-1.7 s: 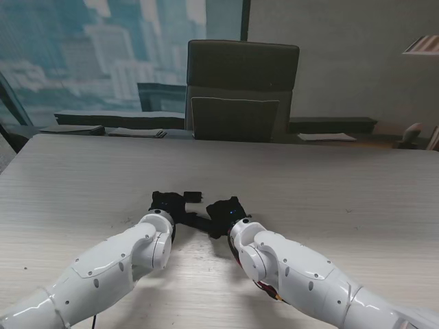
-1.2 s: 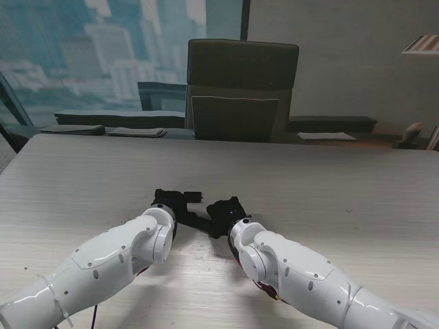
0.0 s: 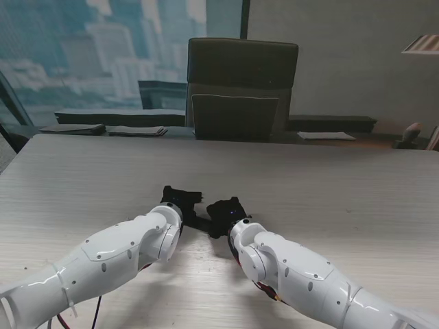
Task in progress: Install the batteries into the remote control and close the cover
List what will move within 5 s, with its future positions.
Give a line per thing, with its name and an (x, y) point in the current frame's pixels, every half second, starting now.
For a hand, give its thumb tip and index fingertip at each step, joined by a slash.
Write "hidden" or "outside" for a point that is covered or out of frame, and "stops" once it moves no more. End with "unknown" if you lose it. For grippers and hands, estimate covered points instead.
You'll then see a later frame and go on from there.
left robot hand: (191, 219)/(193, 212) (188, 218)/(190, 212) (186, 218)/(188, 211) (184, 218)/(185, 211) (182, 217)/(182, 211) (180, 215)/(179, 210) (176, 215)/(174, 209) (175, 215)/(173, 210) (176, 216)/(175, 211) stops

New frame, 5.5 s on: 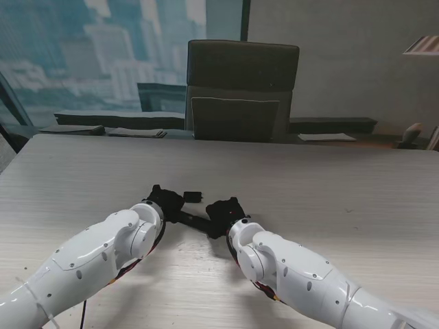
left robot hand: (178, 219)/(180, 212) (178, 219)/(181, 211) (180, 219)/(182, 211) (183, 221)/(186, 211) (177, 222)/(178, 214) (171, 221)/(169, 214) (165, 211)/(159, 206) (169, 206)/(164, 199) (182, 206)/(178, 194) (188, 202)/(187, 187) (190, 199)/(190, 179)

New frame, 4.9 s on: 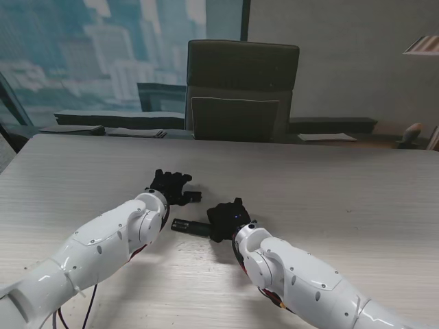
black battery cover: (193, 197) (193, 196) (193, 195) (193, 195) (192, 196) (190, 201) (187, 208) (186, 214) (185, 217) (183, 219) (182, 221)
left robot hand: (190, 199)/(190, 179) (191, 199)/(192, 182) (191, 198)/(194, 185) (192, 199)/(195, 187) (192, 199)/(195, 190) (189, 205)/(194, 195) (186, 211)/(191, 202) (184, 217)/(191, 208) (182, 221)/(189, 213) (180, 223)/(188, 215) (179, 224)/(187, 216)

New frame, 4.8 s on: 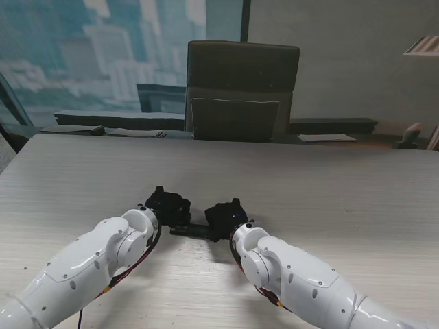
black battery cover: (182, 220) (181, 221) (181, 222) (180, 224) hidden hidden hidden hidden hidden (175, 225) (175, 225)
left robot hand: (180, 223)/(187, 216) (178, 225)/(187, 217) (177, 226)/(186, 218) (176, 229)/(185, 219) (174, 234)/(184, 221) (171, 239)/(182, 224) (171, 241)/(181, 225) (170, 240)/(180, 223) (170, 236)/(178, 219) (170, 227)/(171, 215) (170, 222)/(165, 216)

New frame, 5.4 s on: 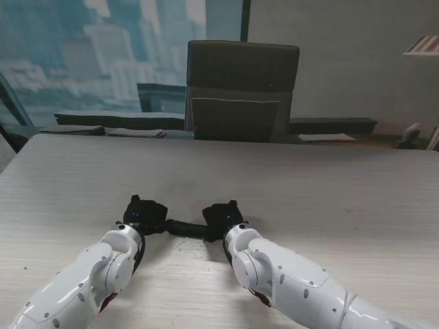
left robot hand: (169, 223)/(164, 218) (171, 225)/(168, 219) (172, 226)/(170, 219) (175, 225)/(172, 218) (176, 224)/(172, 218) (178, 222)/(172, 217) (169, 207)/(158, 202) (171, 194)/(163, 192) (182, 195)/(180, 175) (177, 199)/(179, 172) (172, 203)/(177, 173)
right robot hand: (206, 240)/(206, 221) (206, 240)/(206, 221) (206, 240)/(206, 221) (206, 240)/(206, 221) (206, 240)/(206, 221) (206, 240)/(206, 221) (212, 236)/(211, 219) (220, 209)/(225, 195) (219, 202)/(222, 182) (230, 207)/(231, 181) (233, 209)/(234, 179)

